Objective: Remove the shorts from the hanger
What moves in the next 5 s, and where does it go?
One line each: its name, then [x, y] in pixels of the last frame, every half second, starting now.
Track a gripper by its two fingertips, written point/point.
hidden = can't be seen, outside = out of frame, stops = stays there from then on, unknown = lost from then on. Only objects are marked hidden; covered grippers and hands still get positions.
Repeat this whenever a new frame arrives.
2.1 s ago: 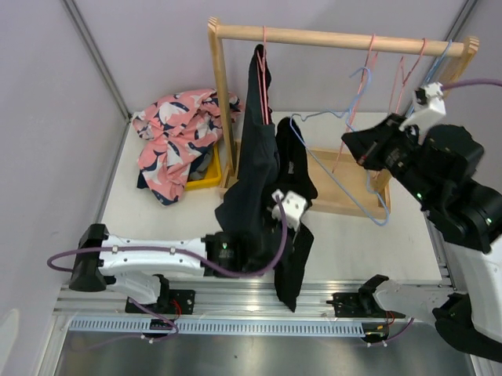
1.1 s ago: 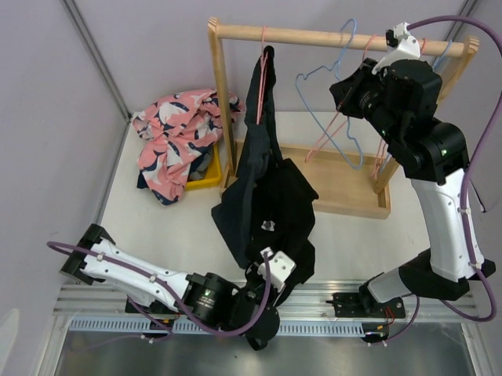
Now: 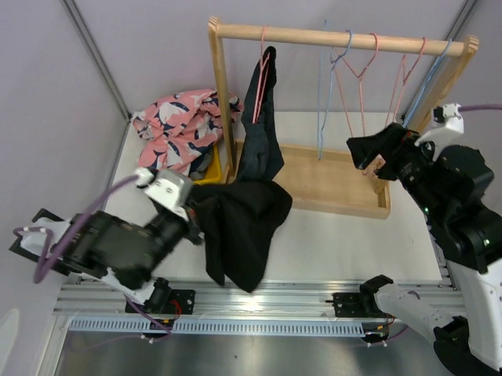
black shorts: [239, 227] [139, 185] [147, 126] [180, 135] [176, 140] stops
dark blue-grey shorts: [255, 157] [248, 156] [251, 157] [251, 160] [251, 160] [251, 160] [255, 161] [270, 161] [283, 154] [283, 158] [284, 166]
blue wire hanger: [328, 92] [352, 99] [336, 94] [347, 100] [341, 98] stops
pink wire hanger: [260, 86] [260, 85] [261, 86] [263, 86] [262, 86] [262, 86] [265, 85] [273, 84] [280, 88] [285, 95] [289, 111]
robot's left gripper: [215, 193]/[215, 193] [111, 95]/[111, 95] [93, 28]/[93, 28] [150, 58]/[179, 54] [167, 138]/[197, 136] [153, 194]/[183, 191] [156, 193]/[185, 190] [194, 174]/[222, 182] [273, 189]/[299, 210] [293, 193]/[316, 212] [306, 212]/[306, 212]
robot's right gripper: [349, 138]/[378, 146] [349, 160]/[377, 167] [343, 173]/[370, 180] [336, 190]/[360, 191] [292, 118]/[318, 114] [251, 97]/[277, 95] [258, 90]/[259, 90] [277, 87]/[277, 87] [272, 102]/[272, 102] [278, 107]/[279, 107] [285, 106]/[286, 106]

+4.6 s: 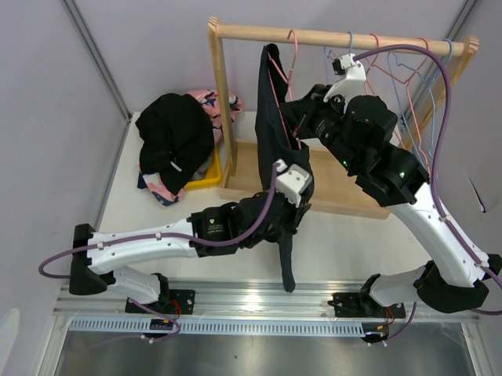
dark blue-grey shorts: [283, 159] [285, 169] [279, 183] [272, 185] [261, 187] [245, 200] [221, 199] [183, 155] [177, 129] [190, 135] [199, 143]
pink wire hanger: [286, 97] [290, 117] [306, 128] [330, 152] [333, 153] [321, 124] [319, 108] [311, 99] [309, 103] [315, 102] [311, 103]
robot's left gripper: [306, 201]/[310, 205] [305, 241]/[305, 241] [287, 255]/[287, 255] [266, 179]/[266, 179] [253, 184]/[253, 184] [212, 196]/[212, 196] [184, 154]/[184, 154] [146, 94]/[146, 94] [128, 26]/[128, 26] [162, 76]/[190, 73] [139, 113]/[171, 106]
robot's right gripper: [282, 105]/[283, 105] [285, 110]/[285, 110] [292, 119]/[293, 119] [323, 143]/[323, 143] [331, 120]/[331, 120] [309, 83]/[309, 83] [314, 107]/[316, 108] [330, 152]/[355, 160] [328, 191]/[352, 197] [330, 198]/[353, 203] [340, 198]/[363, 201]

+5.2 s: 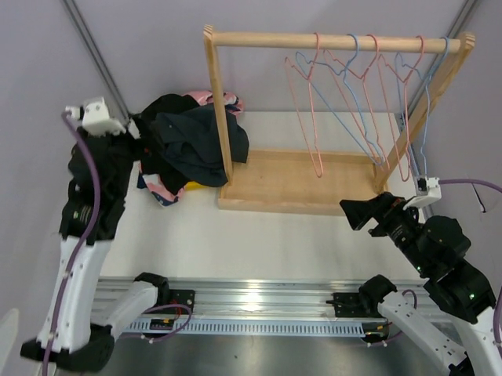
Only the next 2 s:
robot's left gripper: [125, 131]/[159, 123] [142, 196]/[172, 194] [162, 200]/[190, 202] stops
robot's right gripper: [341, 200]/[364, 203] [355, 208]/[379, 211] [355, 205]/[382, 209] [359, 205]/[386, 208] [360, 204]/[387, 208]

